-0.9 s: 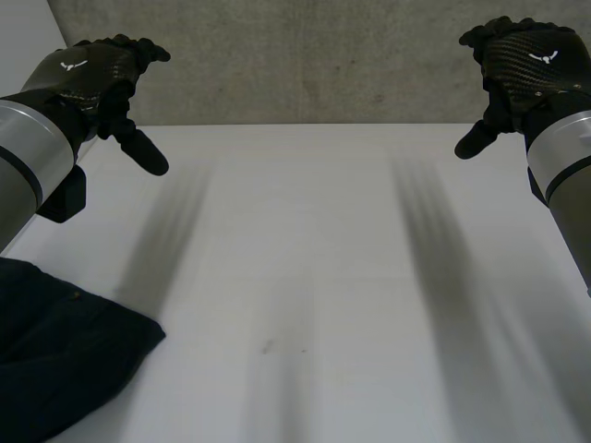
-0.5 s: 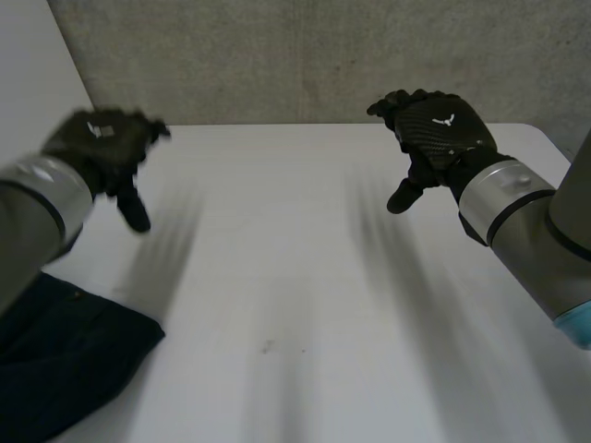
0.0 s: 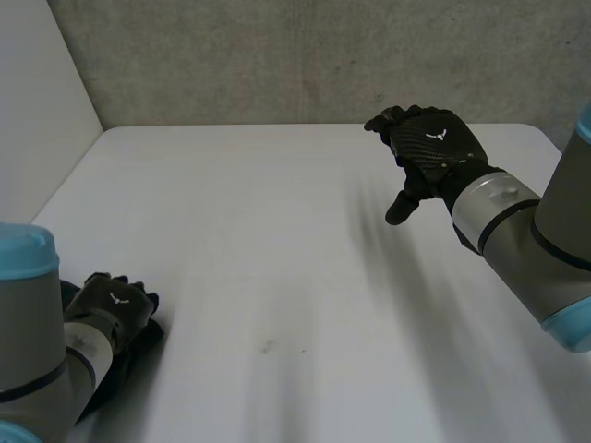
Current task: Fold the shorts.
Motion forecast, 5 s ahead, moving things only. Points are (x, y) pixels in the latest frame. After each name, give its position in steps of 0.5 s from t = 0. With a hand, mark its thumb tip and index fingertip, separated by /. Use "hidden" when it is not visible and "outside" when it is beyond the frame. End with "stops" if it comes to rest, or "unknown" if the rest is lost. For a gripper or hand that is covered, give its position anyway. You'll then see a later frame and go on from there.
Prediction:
dark green shorts: (60, 349) (57, 345) (180, 304) (232, 289) (233, 290) (267, 250) (280, 260) (282, 96) (294, 188) (290, 272) (291, 306)
left robot hand: (139, 340)/(155, 299) (113, 319)/(123, 297) (274, 264)/(302, 193) (249, 254)/(271, 175) (224, 348)/(233, 316) (193, 228)/(204, 201) (193, 199)/(203, 178) (157, 56)/(161, 40) (190, 231)/(199, 211) (202, 326)/(216, 298) (206, 259)/(227, 215)
right robot hand: (391, 220)/(367, 127) (392, 223)/(366, 131) (426, 200)/(415, 107) (425, 231)/(393, 149) (394, 270)/(363, 226) (429, 195)/(410, 166) (394, 215)/(382, 193) (407, 83)/(398, 57) (394, 228)/(381, 200) (402, 322)/(387, 295) (413, 346)/(398, 321)

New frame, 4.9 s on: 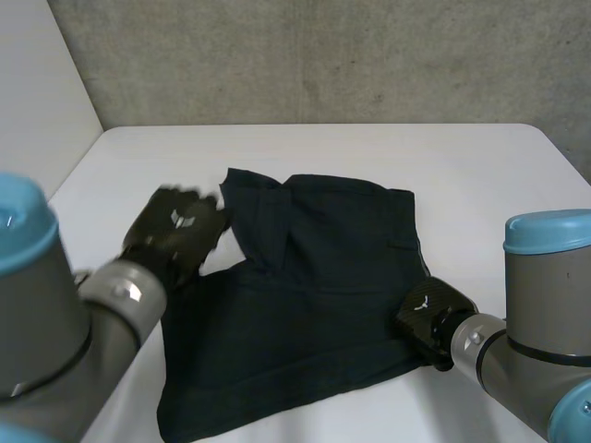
left robot hand: (207, 258)/(229, 214) (204, 261)/(221, 217) (201, 263)/(214, 221) (198, 265)/(206, 224) (196, 256)/(206, 225) (195, 246)/(205, 225) (177, 255)/(189, 212) (175, 291)/(189, 244) (187, 351)/(201, 311) (198, 420)/(209, 378) (195, 417)/(207, 391)
right robot hand: (413, 346)/(398, 321) (412, 345)/(397, 320) (412, 344)/(396, 318) (411, 343)/(395, 317) (409, 336)/(393, 310) (407, 329)/(391, 303) (406, 327)/(390, 301) (407, 321)/(390, 290) (408, 313)/(391, 281) (409, 306)/(392, 276) (407, 314)/(390, 282)

